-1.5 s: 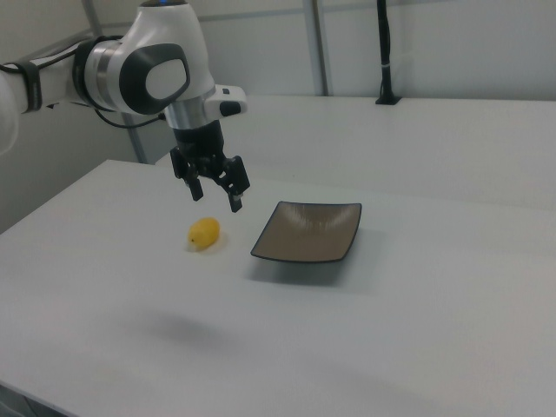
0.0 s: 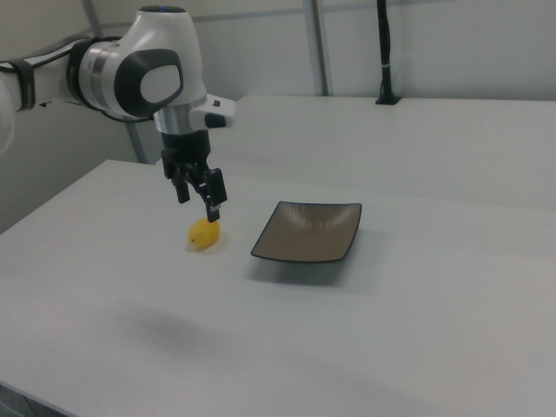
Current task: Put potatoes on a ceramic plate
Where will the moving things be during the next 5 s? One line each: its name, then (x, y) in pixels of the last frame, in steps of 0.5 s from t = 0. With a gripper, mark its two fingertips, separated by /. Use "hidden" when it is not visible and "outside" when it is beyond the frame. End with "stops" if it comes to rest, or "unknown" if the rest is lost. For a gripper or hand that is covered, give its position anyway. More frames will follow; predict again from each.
yellow potato: (204, 233) (204, 233) (204, 233) (204, 233) (204, 233) (204, 233) (204, 233) (204, 233) (204, 230) (205, 227) (214, 219)
gripper: (214, 220)/(187, 203) (193, 206)/(176, 185) (176, 203)/(168, 178) (200, 200)/(188, 178) (210, 203)/(189, 186) (207, 218)/(186, 203) (209, 224)/(188, 209) (215, 231)/(193, 217) (218, 240)/(196, 227) (216, 239)/(200, 230) (219, 226)/(203, 217)

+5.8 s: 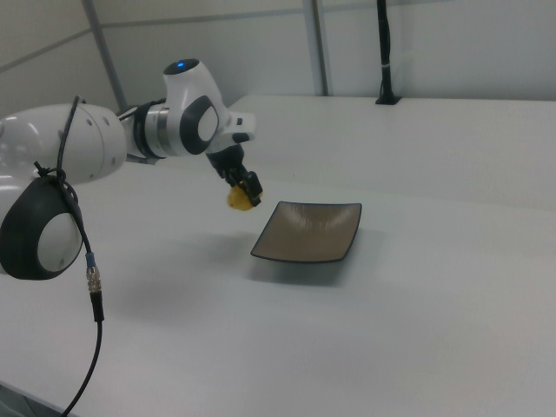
yellow potato: (244, 195) (262, 209) (279, 223) (296, 236) stops
gripper: (257, 204)/(241, 194) (289, 216)/(272, 206) (294, 220)/(270, 207) (283, 226)/(258, 213) (265, 217)/(234, 207) (257, 212)/(223, 204) (253, 212)/(219, 202) (246, 209)/(212, 197) (236, 206)/(202, 195) (232, 204)/(198, 193) (225, 208)/(190, 197)

